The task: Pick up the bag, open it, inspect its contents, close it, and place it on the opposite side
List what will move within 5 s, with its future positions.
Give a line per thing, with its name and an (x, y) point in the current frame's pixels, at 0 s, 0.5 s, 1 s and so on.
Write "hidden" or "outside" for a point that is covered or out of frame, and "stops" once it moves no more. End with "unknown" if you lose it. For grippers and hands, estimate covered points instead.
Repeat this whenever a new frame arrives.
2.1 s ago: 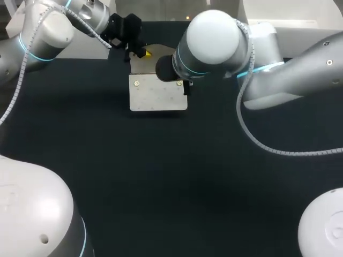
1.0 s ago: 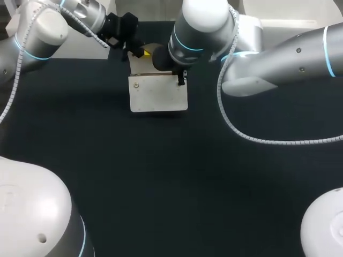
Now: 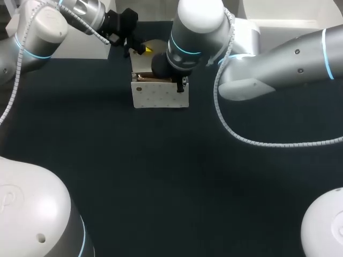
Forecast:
white flap handbag: (160, 78) (160, 78) (159, 78) (159, 78) (159, 78) (159, 79) (159, 80) (159, 81) (162, 84) (162, 88) (162, 88)
robot's left gripper: (149, 49) (149, 49) (148, 50) (148, 51) (148, 51) (148, 51) (148, 51) (149, 53) (154, 60) (153, 67) (154, 66)
robot's right gripper: (174, 77) (174, 76) (173, 82) (173, 84) (172, 83) (172, 82) (172, 76) (175, 66) (176, 75) (177, 88) (177, 85)

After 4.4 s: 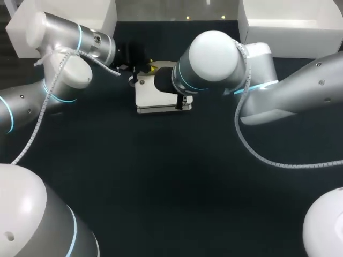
robot's left gripper: (153, 66) (153, 66) (153, 68) (155, 69) (155, 70) (154, 70) (154, 71) (154, 75) (152, 75) (151, 72) (150, 84)
robot's right gripper: (176, 87) (178, 87) (177, 96) (178, 100) (179, 99) (176, 96) stops

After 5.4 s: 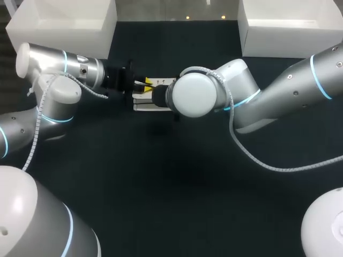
robot's left gripper: (149, 84) (150, 82) (148, 85) (146, 86) (151, 84) (148, 85) (150, 85) (150, 84) (150, 81) (143, 73) (131, 69)
robot's right gripper: (175, 96) (175, 96) (175, 96) (175, 96) (175, 96) (174, 96) (174, 95) (175, 96) (174, 96) (173, 91) (179, 79)

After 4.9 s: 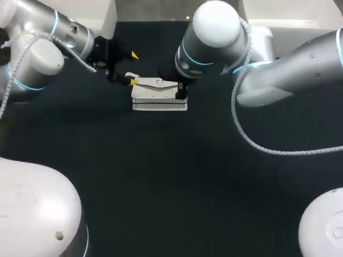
robot's left gripper: (134, 69) (125, 65) (126, 65) (126, 65) (125, 65) (124, 71) (123, 81) (124, 86) (126, 84) (130, 82) (130, 80)
robot's right gripper: (179, 81) (184, 75) (188, 72) (198, 65) (203, 66) (206, 66) (213, 71) (213, 75) (204, 78) (195, 78) (189, 79)

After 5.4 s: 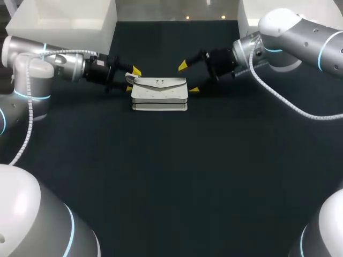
white flap handbag: (159, 94) (159, 93) (159, 93) (159, 94) (159, 94) (159, 94) (159, 95) (159, 95) (159, 95) (145, 94) (127, 92)
robot's left gripper: (135, 80) (136, 79) (136, 80) (136, 81) (136, 82) (135, 81) (133, 84) (132, 89) (133, 90) (122, 89) (98, 84)
robot's right gripper: (187, 79) (187, 80) (185, 81) (184, 82) (185, 82) (184, 83) (193, 83) (202, 81) (208, 81) (223, 77) (232, 75)

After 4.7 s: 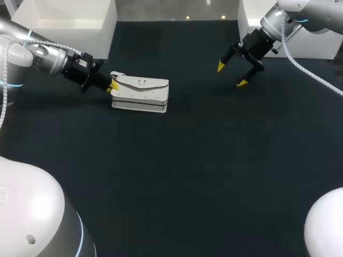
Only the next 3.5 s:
white flap handbag: (140, 94) (118, 92) (115, 90) (91, 89) (74, 86) (61, 84) (56, 81) (57, 79)
robot's left gripper: (114, 87) (92, 84) (88, 82) (64, 82) (47, 78) (31, 76) (26, 74) (29, 73)
robot's right gripper: (231, 77) (232, 76) (237, 75) (262, 65) (270, 58) stops

